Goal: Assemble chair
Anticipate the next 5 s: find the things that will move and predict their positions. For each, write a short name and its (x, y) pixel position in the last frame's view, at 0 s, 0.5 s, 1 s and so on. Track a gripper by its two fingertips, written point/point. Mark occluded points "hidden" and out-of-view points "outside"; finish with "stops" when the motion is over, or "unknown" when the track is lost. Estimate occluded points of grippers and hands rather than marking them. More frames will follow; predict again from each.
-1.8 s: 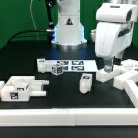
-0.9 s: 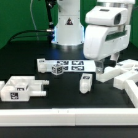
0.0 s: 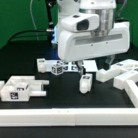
white chair leg with threaded end: (86, 83) (86, 83) (86, 83) (86, 83) (85, 80) (82, 71) (82, 65) (81, 62) (77, 62) (74, 65) (73, 70)
gripper: (86, 74)/(104, 69) (85, 73)/(107, 70) (75, 80)/(97, 77) (75, 86)/(97, 83) (81, 84)/(91, 83) (79, 72)/(86, 70) (81, 70)/(85, 67) (84, 65)/(83, 62) (83, 64)/(78, 61) (81, 64)/(75, 62) (78, 70)/(72, 68)

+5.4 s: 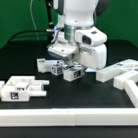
white chair seat with two pegs: (23, 89) (23, 89) (23, 89) (23, 89) (23, 89) (23, 89) (23, 89) (23, 89) (23, 88) (24, 87) (25, 86)
gripper: (80, 75)/(72, 71) (80, 71)/(68, 64) (72, 68)/(66, 60) (50, 67)/(51, 57) (42, 68)/(47, 57) (20, 75)/(26, 63) (16, 80)/(23, 68) (13, 87)/(21, 74) (17, 91)/(25, 78) (17, 95)/(25, 82) (19, 92)/(23, 84)

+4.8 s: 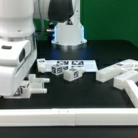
white chair seat with two pegs: (24, 86) (25, 86) (24, 80) (24, 83) (24, 86) (25, 86) (25, 86) (25, 86) (25, 86) (25, 86) (27, 85)
white cube nut with markers: (23, 87) (23, 87) (22, 81) (22, 85) (22, 87) (22, 88) (22, 88) (22, 88) (22, 88) (22, 88) (24, 86)
gripper: (18, 93)/(24, 83) (19, 91)/(23, 85) (17, 85)/(21, 78) (19, 90)/(23, 83) (18, 92)/(22, 85) (15, 86)/(25, 74) (14, 85)/(23, 74) (11, 85)/(21, 75) (14, 89)/(24, 78) (17, 91)/(27, 81) (20, 88)/(24, 83)

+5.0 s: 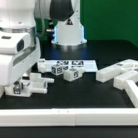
white chair seat with two pegs: (27, 85) (26, 85) (25, 84) (24, 85) (24, 85) (24, 86) (25, 85) (26, 85) (27, 83) (29, 82) (27, 83)
white cube nut with markers: (24, 86) (23, 85) (22, 83) (21, 83) (21, 85) (22, 86) (22, 85) (23, 85) (24, 84) (26, 83) (24, 83)
gripper: (20, 88)/(24, 83) (20, 88)/(24, 83) (16, 84)/(21, 79) (14, 86)/(23, 78) (13, 87)/(24, 78) (17, 88)/(27, 78) (17, 86)/(27, 76) (19, 86)/(28, 76) (21, 86)/(28, 78) (22, 85)/(27, 80) (21, 84)/(26, 80)

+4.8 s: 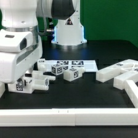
white chair seat with two pegs: (29, 82) (24, 84) (24, 84) (25, 84) (26, 84) (27, 82) (26, 84) stops
white cube nut with markers: (26, 83) (23, 84) (23, 84) (23, 84) (24, 84) (25, 81) (24, 75) (26, 61) (27, 63) (27, 65) (24, 68)
gripper: (22, 85)/(27, 80) (17, 80)/(24, 74) (17, 84)/(27, 74) (19, 84)/(29, 74) (18, 84)/(28, 75) (21, 81)/(26, 77) (17, 75)/(22, 72) (20, 57)/(25, 54) (21, 58)/(25, 55) (23, 63)/(27, 59) (19, 67)/(22, 63)

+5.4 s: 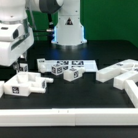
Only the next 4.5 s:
white chair seat with two pegs: (25, 84) (25, 84) (25, 84) (25, 84) (30, 87) (34, 90) (47, 93) (64, 94) (82, 95) (89, 96)
gripper: (18, 67)/(22, 63) (17, 66)/(27, 58) (23, 71)/(33, 62) (24, 79)/(33, 70) (28, 84)/(36, 76) (32, 81)/(34, 79) (46, 84)/(46, 84) (57, 85)/(56, 84) (63, 87)/(62, 86) (77, 94)/(76, 94)

